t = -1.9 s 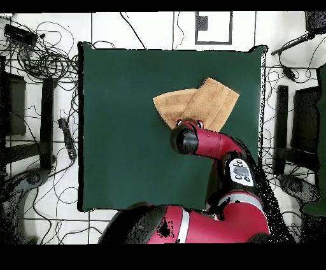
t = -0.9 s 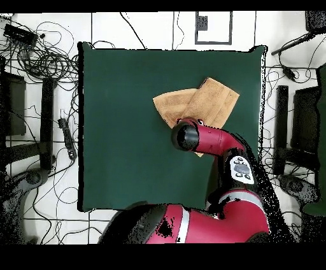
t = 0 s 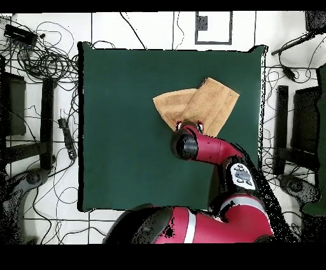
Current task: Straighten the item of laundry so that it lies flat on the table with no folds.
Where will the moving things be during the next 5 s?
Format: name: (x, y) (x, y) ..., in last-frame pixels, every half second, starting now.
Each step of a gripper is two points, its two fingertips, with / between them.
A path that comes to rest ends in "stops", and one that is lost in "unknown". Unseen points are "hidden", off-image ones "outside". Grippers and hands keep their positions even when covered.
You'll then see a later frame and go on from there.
tan towel: (198, 113) (198, 113) (194, 119) (192, 122) (192, 122) (189, 125) (184, 131) (175, 139) (170, 143) stops
gripper: (187, 121)/(196, 122) (186, 122)/(196, 123) (183, 127)/(192, 127) (179, 131)/(188, 131) (179, 131)/(188, 131) (178, 134)/(187, 134) (171, 139)/(181, 138) (160, 145)/(169, 145) (156, 150)/(165, 151) stops

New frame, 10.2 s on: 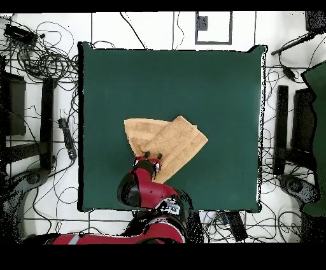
tan towel: (164, 148) (160, 150) (158, 151) (156, 152) stops
gripper: (149, 153)/(158, 155) (145, 154)/(154, 156) (143, 155)/(152, 157) (141, 157)/(150, 159) stops

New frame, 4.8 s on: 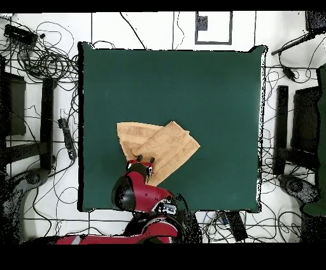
gripper: (141, 157)/(150, 159) (141, 157)/(150, 158) (141, 157)/(150, 158) (141, 157)/(150, 158) (141, 157)/(150, 158) (140, 158)/(150, 160) (133, 173)/(143, 175) (142, 164)/(152, 166) (165, 145)/(175, 148) (169, 143)/(178, 145) (169, 142)/(178, 144)

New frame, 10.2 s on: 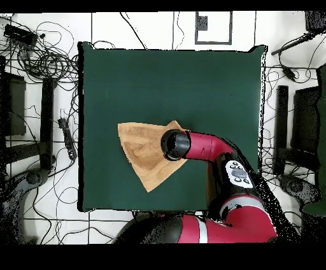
tan towel: (156, 152) (156, 152) (156, 152) (162, 152) (176, 152) (179, 152) stops
gripper: (174, 142)/(174, 142) (174, 142)/(174, 142) (174, 142)/(174, 142) (180, 143)/(180, 143) (196, 145)/(196, 145) stops

